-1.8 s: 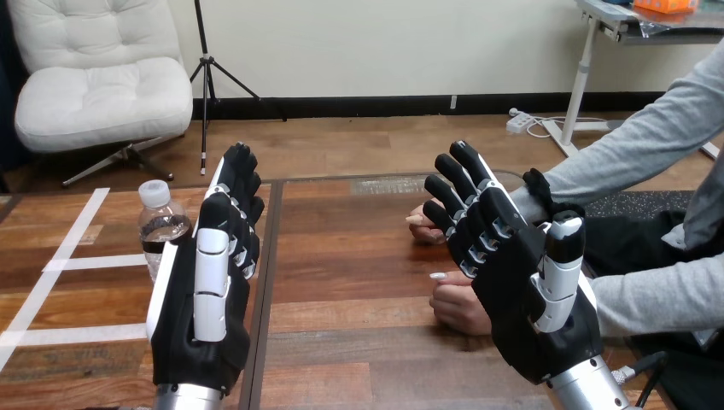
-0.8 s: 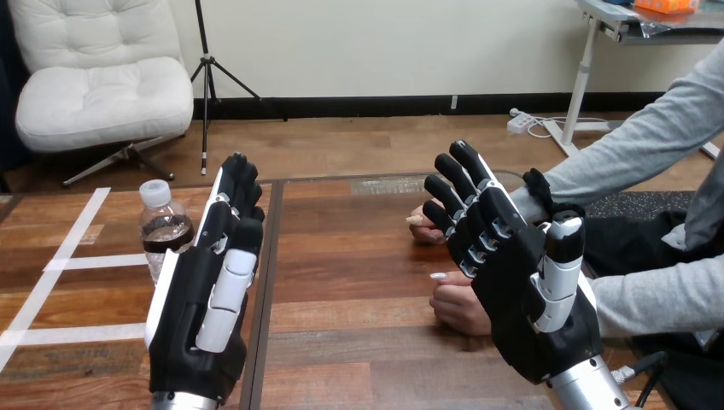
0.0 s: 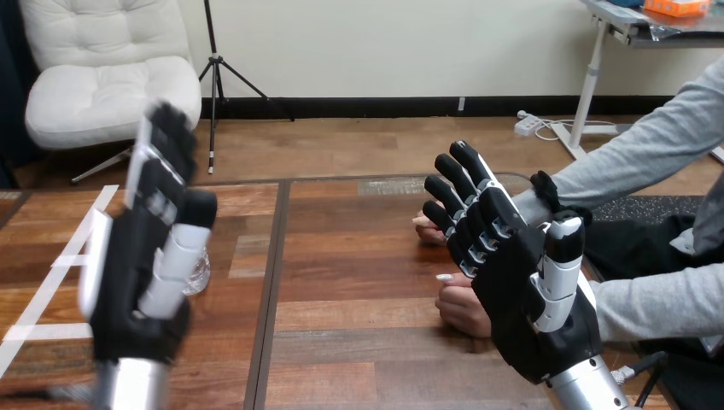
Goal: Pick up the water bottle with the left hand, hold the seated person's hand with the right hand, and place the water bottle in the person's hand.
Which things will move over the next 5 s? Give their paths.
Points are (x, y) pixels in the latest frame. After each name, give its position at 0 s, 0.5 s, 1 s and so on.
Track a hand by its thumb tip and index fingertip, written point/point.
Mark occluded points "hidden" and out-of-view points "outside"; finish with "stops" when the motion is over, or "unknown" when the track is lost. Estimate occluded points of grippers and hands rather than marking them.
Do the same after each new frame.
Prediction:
left robot hand: (203, 195)/(162, 104) (206, 165)/(127, 45) (197, 123)/(104, 0) (210, 103)/(88, 0) (218, 97)/(107, 6) (226, 91)/(127, 11) (232, 87)/(142, 22) (235, 86)/(152, 41) (237, 86)/(157, 55) (234, 90)/(147, 61) (216, 89)/(121, 57)

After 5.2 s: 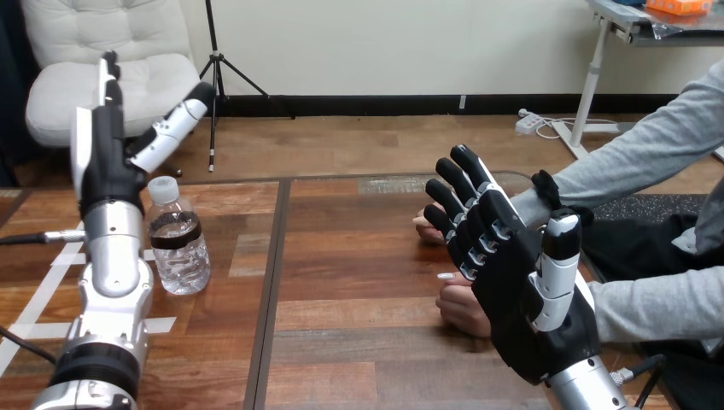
left robot hand: (208, 87)/(110, 53) (198, 84)/(95, 46) (197, 95)/(90, 51) (203, 116)/(93, 68) (210, 144)/(100, 85) (217, 170)/(107, 97) (219, 174)/(111, 99) (222, 177)/(115, 103) (225, 182)/(120, 109) (230, 191)/(127, 122) (231, 195)/(129, 138)

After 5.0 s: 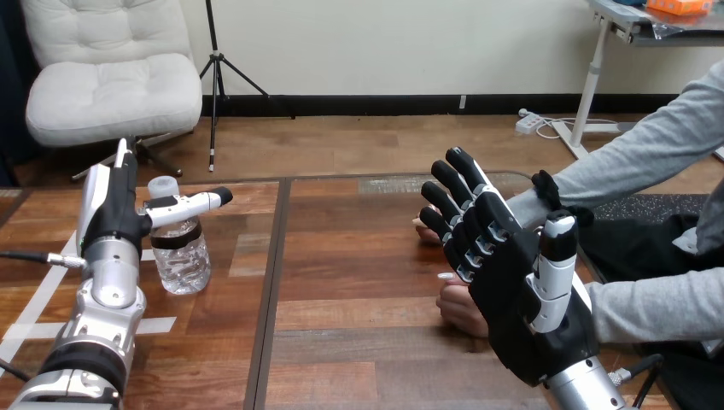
left robot hand: (231, 195)/(129, 138) (232, 205)/(131, 151) (234, 211)/(134, 156) (235, 221)/(136, 172) (236, 231)/(138, 188) (236, 240)/(139, 203) (236, 244)/(139, 213) (236, 244)/(139, 219) (231, 233)/(135, 218) (226, 223)/(130, 216) (226, 212)/(136, 216)

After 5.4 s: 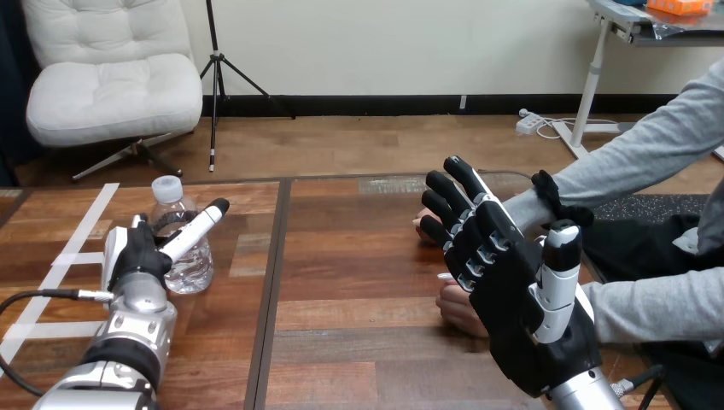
clear water bottle with white cap: (180, 238) (184, 237) (190, 237) (193, 237) (194, 237) (198, 237) (204, 236) (211, 237) (218, 239) (221, 237) (225, 236)
left robot hand: (225, 203)/(141, 215) (232, 203)/(153, 215) (241, 210)/(160, 216) (249, 223)/(162, 214) (250, 230)/(166, 216) (248, 229)/(172, 220) (246, 235)/(179, 223) (247, 237)/(184, 222) (252, 233)/(186, 219) (255, 232)/(190, 218) (258, 230)/(194, 218)
right robot hand: (565, 225)/(450, 159) (567, 229)/(451, 162) (569, 231)/(451, 164) (567, 235)/(450, 168) (564, 236)/(447, 169) (561, 240)/(445, 171) stops

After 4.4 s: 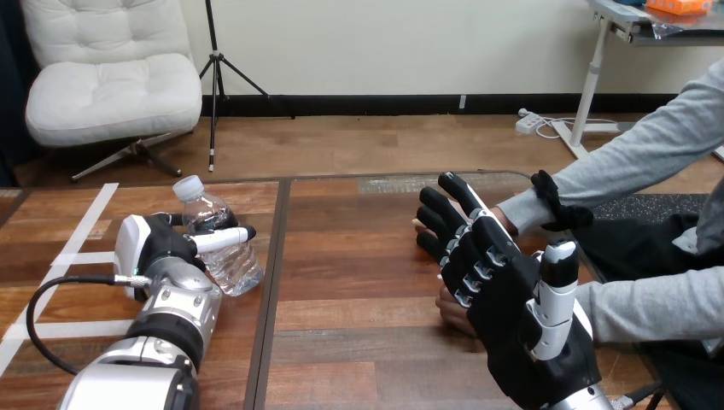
clear water bottle with white cap: (221, 238) (224, 236) (230, 237) (235, 238) (240, 237) (240, 228) (241, 219) (241, 210) (240, 199) (239, 188) (241, 177)
left robot hand: (255, 232)/(189, 219) (257, 230)/(192, 217) (262, 232)/(201, 219) (268, 234)/(210, 221) (273, 235)/(218, 219) (275, 230)/(220, 206) (276, 225)/(222, 193) (277, 218)/(223, 180) (276, 209)/(225, 168) (275, 200)/(226, 155) (278, 191)/(228, 143)
right robot hand: (561, 242)/(445, 176) (561, 242)/(445, 176) (562, 242)/(445, 176) (562, 241)/(445, 176) (562, 239)/(446, 175) (558, 233)/(448, 170) (555, 227)/(450, 166) (552, 221)/(452, 163) (550, 216)/(453, 161) (548, 212)/(454, 160) (547, 211)/(454, 160)

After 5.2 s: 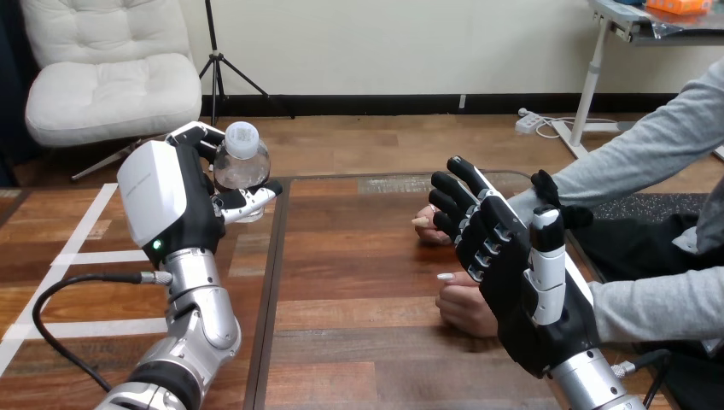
clear water bottle with white cap: (242, 173) (243, 172) (245, 174) (242, 177) (240, 180) (239, 184) (239, 184) (244, 179) (251, 173) (258, 167) (269, 162)
left robot hand: (279, 187)/(228, 139) (282, 185)/(228, 137) (284, 186)/(228, 140) (282, 188)/(223, 143) (280, 190)/(219, 147) (280, 194)/(219, 152) (279, 194)/(221, 151) (283, 189)/(224, 146) (290, 180)/(227, 140) (297, 172)/(230, 134) (310, 170)/(235, 127)
right robot hand: (546, 211)/(454, 160) (546, 211)/(454, 160) (546, 211)/(454, 160) (546, 211)/(453, 160) (546, 212)/(452, 160) (546, 212)/(452, 161) (545, 212)/(451, 161) (535, 211)/(452, 164) (517, 210)/(453, 170) (499, 210)/(454, 176) (486, 231)/(464, 173)

